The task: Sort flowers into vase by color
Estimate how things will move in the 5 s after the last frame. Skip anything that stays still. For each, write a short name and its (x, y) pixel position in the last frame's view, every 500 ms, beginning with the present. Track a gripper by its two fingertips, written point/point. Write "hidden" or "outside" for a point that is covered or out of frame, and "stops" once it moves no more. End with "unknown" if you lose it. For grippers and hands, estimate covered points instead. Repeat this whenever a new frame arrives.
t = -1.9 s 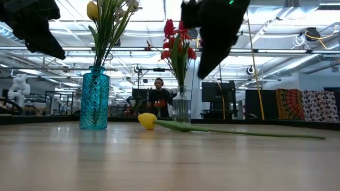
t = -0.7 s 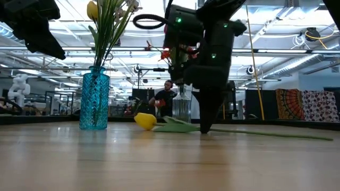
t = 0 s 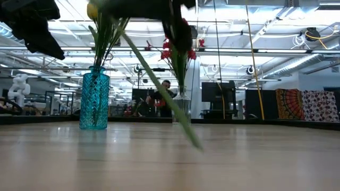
yellow tulip with green stem: (135, 52) (92, 22) hidden (89, 19) (95, 23) (100, 25) (106, 28) (112, 29) (117, 27) (122, 26) (122, 27)
blue glass vase: (95, 99) (95, 99) (95, 99) (95, 99) (96, 99) (99, 99) (114, 99) (122, 99) (122, 99) (127, 99) (127, 99)
robot's left gripper: (64, 59)/(63, 55) (61, 60)/(59, 56) (61, 60)/(59, 56) (60, 60)/(58, 56) (60, 60)/(58, 56) (60, 60)/(58, 56) (59, 61)/(57, 56) (59, 60)/(57, 56) (59, 60)/(57, 56) (68, 49)/(65, 43) (84, 19)/(80, 9)
robot's right gripper: (106, 17)/(106, 17) outside outside outside outside outside (85, 14)/(85, 14) (93, 4)/(93, 4) (108, 0)/(108, 0) outside outside

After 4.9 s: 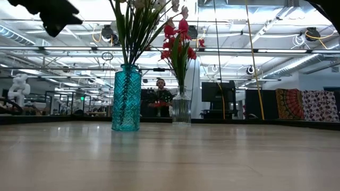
blue glass vase: (127, 99) (127, 99) (127, 99) (126, 99) (126, 99) (126, 99) (126, 99) (126, 99) (126, 99) (125, 99) (136, 98)
robot's left gripper: (81, 25)/(78, 16) (85, 14)/(82, 4) (85, 14)/(81, 4) (85, 15)/(81, 4) (85, 15)/(82, 5) (94, 15)/(90, 6) (108, 12)/(106, 3) (109, 9)/outside (109, 6)/(109, 4) stops
robot's right gripper: outside outside outside outside outside (132, 3)/(132, 3) (212, 27)/(212, 27) (216, 32)/(216, 32) (214, 33)/(214, 33) (212, 36)/(212, 36) (211, 37)/(211, 37)

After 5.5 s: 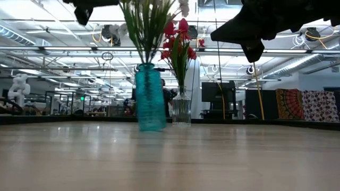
yellow tulip with green stem: (136, 29) (140, 28) (139, 28) (138, 30) (137, 33) (135, 36) stops
blue glass vase: (150, 98) (148, 98) (148, 98) (147, 98) (145, 98) stops
robot's left gripper: (117, 3)/(117, 3) outside outside outside (128, 8)/(128, 8) (135, 26)/(135, 26) (134, 30)/(134, 25) (110, 25)/(108, 17) (101, 33)/(99, 26) (96, 58)/(89, 54) (88, 60)/(82, 54)
robot's right gripper: (211, 38)/(211, 38) (187, 79)/(187, 79) (175, 98)/(179, 101) (157, 96)/(164, 102) (148, 101)/(155, 105) (148, 101)/(155, 105) (148, 101)/(155, 105) (169, 92)/(173, 98) (230, 86)/(230, 86) (253, 96)/(253, 96) (258, 97)/(258, 97)

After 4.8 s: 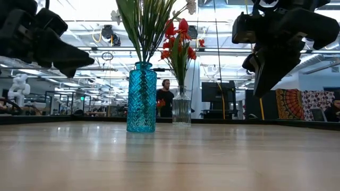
robot's left gripper: (94, 61)/(88, 56) (82, 47)/(75, 41) (84, 45)/(78, 39) (85, 47)/(79, 41) stops
robot's right gripper: (256, 97)/(256, 97) (257, 96)/(257, 96) (250, 90)/(250, 90) (268, 112)/(268, 112) (266, 91)/(266, 91) (267, 68)/(267, 68) (270, 52)/(270, 52) stops

